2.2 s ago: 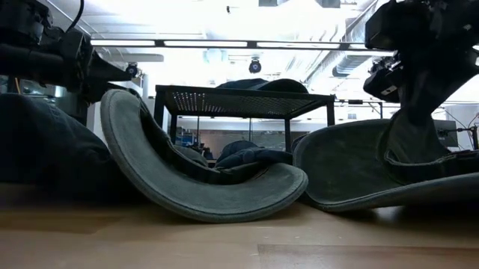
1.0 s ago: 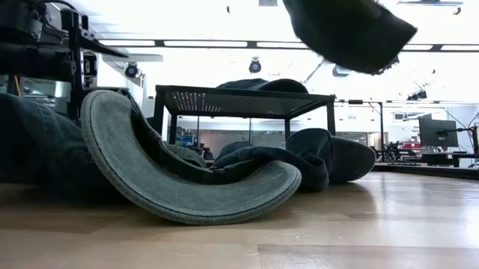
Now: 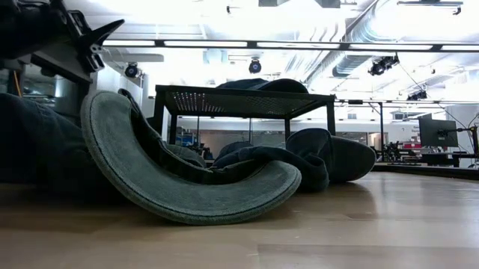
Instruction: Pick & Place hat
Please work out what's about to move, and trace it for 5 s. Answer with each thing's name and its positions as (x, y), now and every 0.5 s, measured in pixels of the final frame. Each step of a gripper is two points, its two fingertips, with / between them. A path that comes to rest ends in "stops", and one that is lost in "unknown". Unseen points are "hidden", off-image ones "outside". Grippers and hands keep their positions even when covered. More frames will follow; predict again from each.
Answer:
olive green cap: hidden hidden hidden hidden hidden hidden hidden hidden (243, 4) (198, 6) (180, 14)
robot's left gripper: (123, 19)/outside outside outside outside outside outside outside outside outside outside outside

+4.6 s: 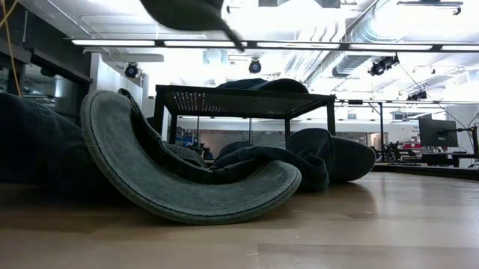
olive green cap: (187, 6) (178, 16) (192, 36) (193, 45) (188, 55) (180, 58) (185, 64) (194, 67) (197, 69) stops
navy blue cap: (263, 87) (263, 87) (263, 87) (263, 87) (263, 87) (263, 87) (268, 87) (275, 87) (278, 87) stops
robot's left gripper: outside outside outside (197, 4)/(196, 3) (191, 40)/(190, 40) (186, 46)/(186, 45) (199, 60)/(199, 59) (209, 56)/(209, 56) (210, 57)/(210, 56) (210, 59)/(210, 56) (215, 57)/(216, 54)
robot's right gripper: outside outside outside outside outside outside outside outside (282, 23)/(293, 31) (284, 31)/(295, 40) (283, 31)/(294, 39)

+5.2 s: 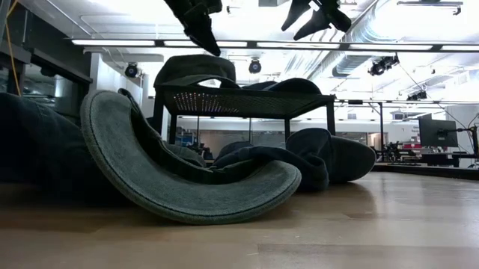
navy blue cap: (301, 159) (301, 159) (301, 159) (301, 159) (301, 159) (301, 159) (301, 159) (297, 144) hidden hidden hidden
robot's left gripper: (219, 54)/(219, 52) (221, 52)/(223, 48) (224, 40)/(226, 33) (220, 18)/(222, 11) (218, 8)/outside (218, 5)/outside (217, 5)/outside (217, 5)/outside (218, 4)/outside outside outside
robot's right gripper: (283, 31)/(294, 39) (283, 31)/(293, 39) (302, 33)/(303, 43) (359, 54)/(340, 65) (375, 117)/(348, 116) (376, 153)/(354, 145) (375, 165)/(361, 157) (364, 153)/(363, 152) (366, 61)/(366, 61) outside outside

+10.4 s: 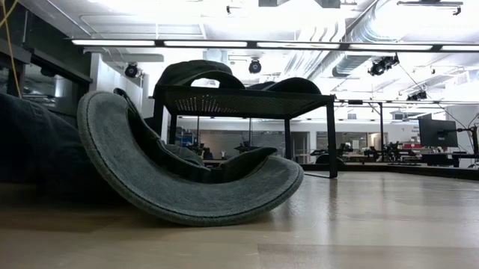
navy blue cap: hidden hidden hidden hidden hidden (271, 23) (274, 23) (276, 29) (275, 37) (274, 52) (268, 64)
robot's right gripper: outside outside outside outside outside outside outside outside (282, 0)/(281, 3) (277, 20)/(277, 22) (269, 35)/(268, 37)

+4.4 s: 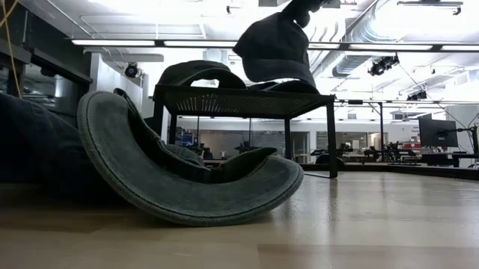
grey-green cap: (181, 172) (181, 172) (181, 172) (181, 172) (181, 172) (181, 172) (181, 172) (181, 172) (181, 172) (181, 172) (182, 156)
navy blue cap: (275, 49) (268, 63) (270, 68) (273, 74) (275, 80) stops
robot's left gripper: outside outside outside outside outside outside (173, 15)/outside (126, 68)/(161, 38) (99, 110)/(149, 78) (104, 136)/(146, 110) (127, 122)/(130, 120)
robot's right gripper: (279, 16)/(278, 18) (270, 32)/(269, 34) (269, 38)/(269, 42) (268, 30)/(270, 34) outside/(288, 0) outside/(302, 4) (308, 12)/(312, 25) (325, 5)/(329, 18) outside/(335, 14) outside/(336, 13) outside/(341, 7)

